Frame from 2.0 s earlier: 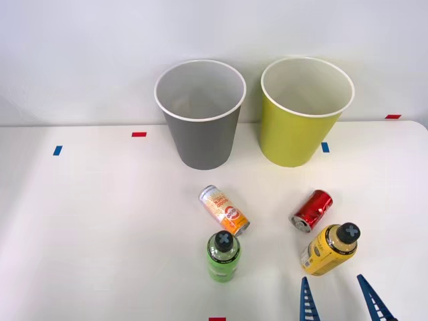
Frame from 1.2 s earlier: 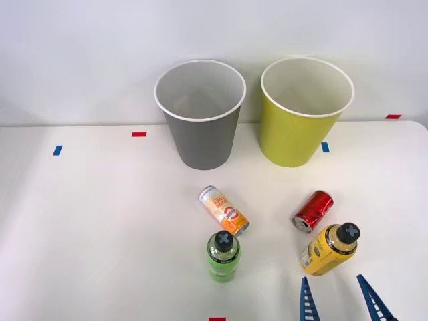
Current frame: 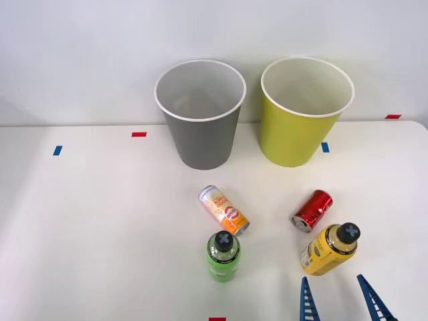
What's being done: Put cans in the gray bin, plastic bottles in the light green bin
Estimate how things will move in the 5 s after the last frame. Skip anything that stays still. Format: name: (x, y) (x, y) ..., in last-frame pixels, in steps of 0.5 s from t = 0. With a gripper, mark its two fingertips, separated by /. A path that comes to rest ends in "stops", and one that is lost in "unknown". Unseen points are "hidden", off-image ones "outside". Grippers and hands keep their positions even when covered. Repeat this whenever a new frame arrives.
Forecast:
yellow plastic bottle: (330, 249) (330, 249) (330, 249) (330, 249) (330, 249) (330, 249) (330, 249) (330, 249) (329, 249) (327, 246) (323, 222)
robot's right gripper: (307, 280)/(358, 278) (307, 280)/(358, 278) (307, 280)/(358, 278) (325, 290)/(376, 294) (333, 287)/(392, 292) (315, 276)/(369, 275) (304, 254)/(354, 251) (299, 234)/(348, 232) (302, 227)/(346, 225) (318, 226)/(328, 225) (319, 208)/(329, 207)

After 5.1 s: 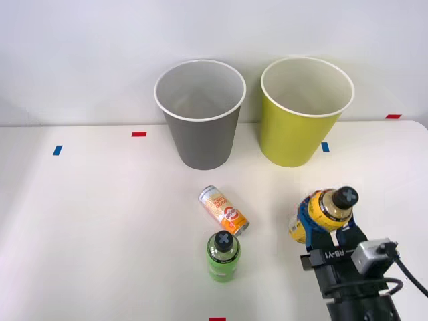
yellow plastic bottle: (322, 215) (324, 136) (326, 90) (327, 61) (328, 32) (324, 31) (313, 58) (293, 99) (299, 120) (306, 128) (306, 128)
robot's right gripper: (314, 197)/(324, 196) (311, 118)/(323, 117) (326, 55)/(338, 56) (322, 35)/(332, 36) (327, 12)/(336, 13) (320, 14)/(330, 15) (308, 8)/(348, 14) (314, 1)/(358, 12) (357, 39)/(397, 56) (391, 122)/outside (382, 182)/(425, 200)

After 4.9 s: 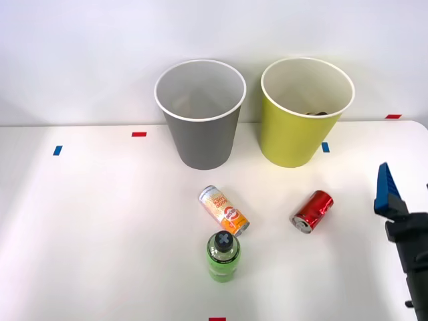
robot's right gripper: (387, 167)/outside (378, 202)/(422, 219) (366, 209)/(412, 224) (356, 230)/(405, 242) (336, 247)/(385, 255) (317, 259)/(365, 261) (315, 266)/(363, 265) (316, 275)/(367, 276) (322, 283)/(374, 287) stops

